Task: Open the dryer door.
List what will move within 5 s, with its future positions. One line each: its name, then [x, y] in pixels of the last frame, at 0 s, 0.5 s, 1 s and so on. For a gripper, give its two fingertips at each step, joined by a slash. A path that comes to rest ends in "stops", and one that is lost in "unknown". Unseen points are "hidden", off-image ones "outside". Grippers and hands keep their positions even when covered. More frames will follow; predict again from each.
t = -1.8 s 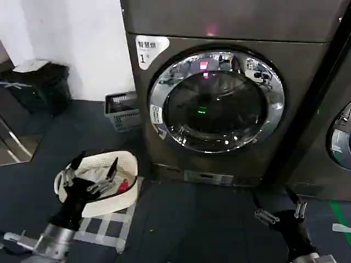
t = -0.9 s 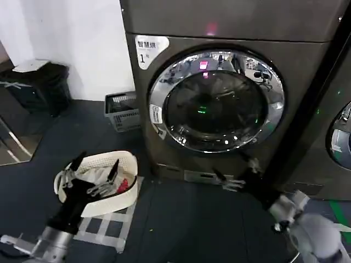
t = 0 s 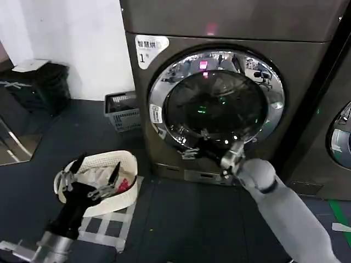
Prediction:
round glass dryer door: [216, 102] [216, 102] [216, 102] [215, 104] [214, 111] [213, 119] [220, 128] [227, 137] [232, 142] [241, 147] [271, 159]
left gripper: [86, 153]/[120, 162] [87, 155]/[121, 163] [88, 156]/[122, 164] [90, 158]/[123, 168] [88, 156]/[119, 165] [91, 156]/[119, 164] [111, 141]/[133, 152] [133, 130]/[151, 144] [166, 133]/[182, 152] [198, 138]/[212, 162] [225, 149]/[240, 175]
right gripper: [173, 147]/[191, 127] [161, 136]/[177, 119] [152, 133]/[168, 115] [147, 137]/[162, 115] [152, 156]/[163, 128] [160, 180]/[166, 143] [174, 204]/[180, 165] [192, 224]/[195, 183] [239, 205]/[244, 173] [279, 186]/[288, 162] outside

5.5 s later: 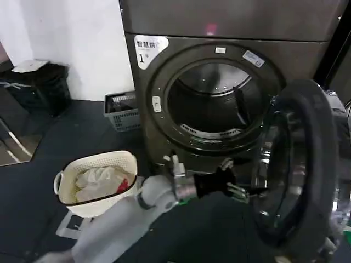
round glass dryer door: [302, 170] [315, 170] [330, 166] [337, 160] stops
left gripper: [252, 160]/[269, 189] [283, 154]/[303, 184] [311, 155]/[335, 186] [295, 141]/[310, 174] [290, 138]/[305, 172] [309, 139]/[333, 173] [286, 144]/[310, 176] [213, 147]/[226, 177] [141, 154]/[147, 181] [100, 163]/[106, 188] [86, 165]/[90, 189]

